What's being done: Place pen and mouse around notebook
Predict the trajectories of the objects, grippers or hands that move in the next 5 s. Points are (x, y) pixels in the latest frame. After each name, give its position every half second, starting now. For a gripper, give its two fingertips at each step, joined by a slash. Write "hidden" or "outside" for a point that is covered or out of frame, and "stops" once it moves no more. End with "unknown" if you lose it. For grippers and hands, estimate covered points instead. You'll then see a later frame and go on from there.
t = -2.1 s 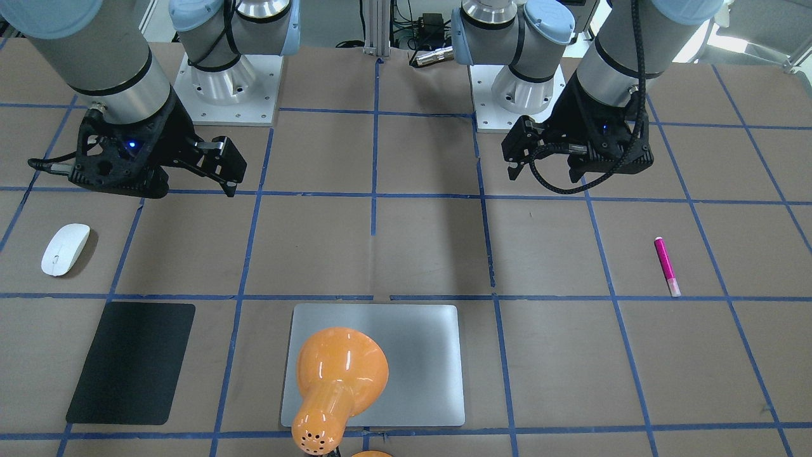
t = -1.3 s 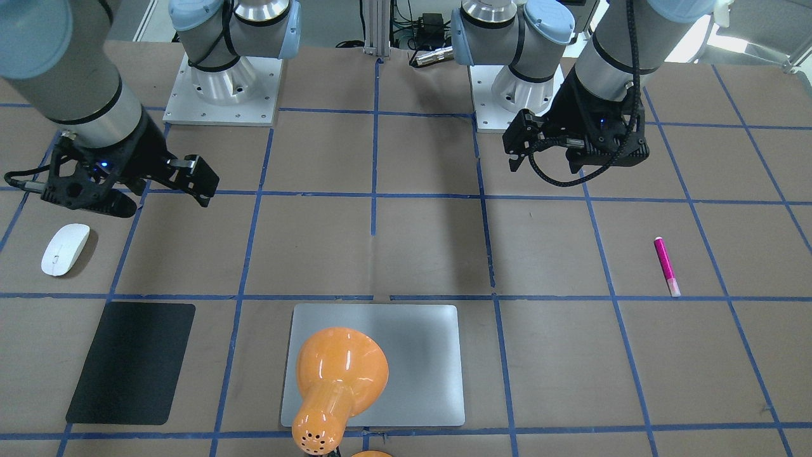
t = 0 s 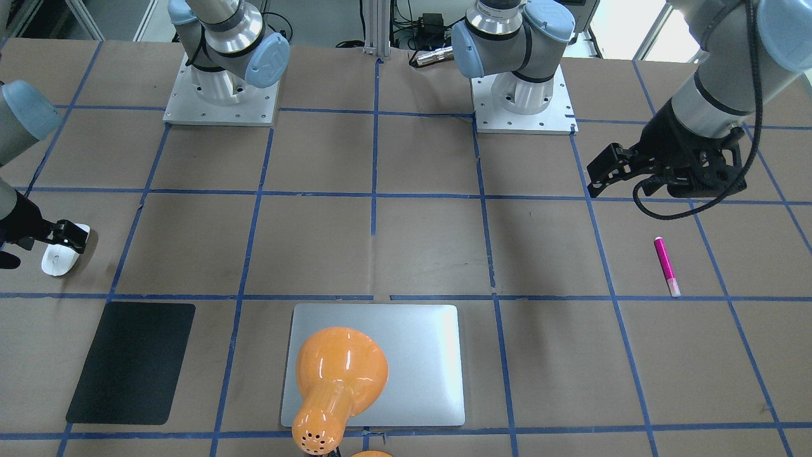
white computer mouse: (65, 249) (65, 249) (65, 249) (64, 261) (64, 289) (100, 326) (133, 353) stops
pink pen: (666, 267) (666, 267) (666, 267) (666, 267) (666, 267) (666, 267) (666, 267) (670, 266) (673, 265) (686, 267) (649, 267)
robot's left gripper: (640, 191)/(591, 193) (674, 223)/(626, 221) (690, 242)/(645, 239) (706, 258)/(664, 253) (701, 271)/(662, 267) (689, 274)/(658, 271) (682, 276)/(658, 273) (676, 276)/(659, 274) (674, 275)/(667, 275) (700, 276)/(693, 278) (666, 273)/(661, 276)
robot's right gripper: (81, 249)/(32, 245) (85, 251)/(38, 249) (88, 250)/(42, 250) (76, 252)/(44, 252) (73, 284)/(37, 283) (137, 346)/(102, 345) (151, 353)/(117, 352) (146, 344)/(90, 342) (185, 252)/(119, 255) (229, 192)/(161, 197) (224, 190)/(158, 194)

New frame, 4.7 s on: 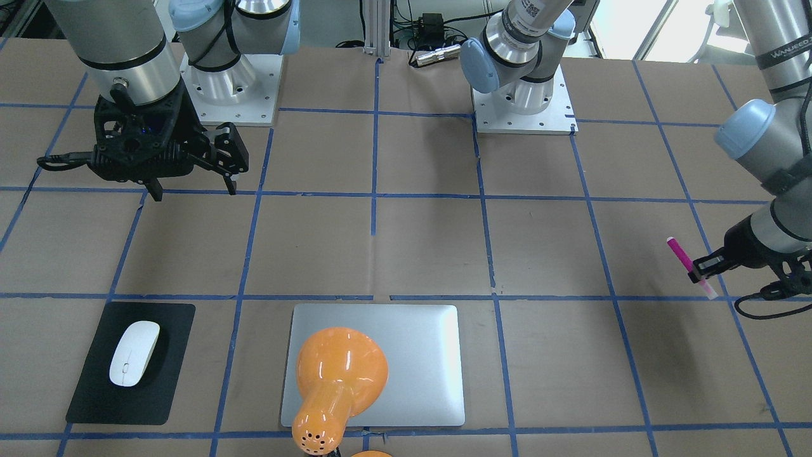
pink pen: (691, 268) (629, 266) (560, 263) (479, 257) (430, 255) (404, 258) (385, 262) (375, 265) stops
robot's left gripper: (698, 276)/(691, 278) (646, 273)/(641, 277) (561, 269)/(556, 275) (477, 260)/(473, 267) (437, 254)/(434, 261) (407, 261)/(405, 268) (390, 264)/(388, 271) (386, 263)/(384, 270) (388, 256)/(383, 276) (411, 251)/(387, 286) (455, 264)/(412, 281)
robot's right gripper: (231, 190)/(164, 195) (218, 190)/(151, 194) (209, 184)/(141, 183) (211, 188)/(143, 187) stops

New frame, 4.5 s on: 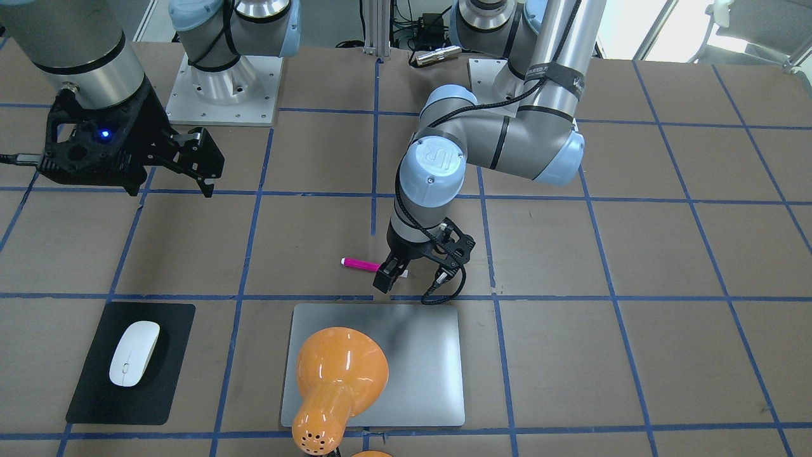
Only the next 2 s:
robot's left gripper: (413, 252)/(387, 286) (457, 264)/(414, 281) (526, 252)/(476, 254) (579, 211)/(526, 209) (592, 172)/(536, 171)

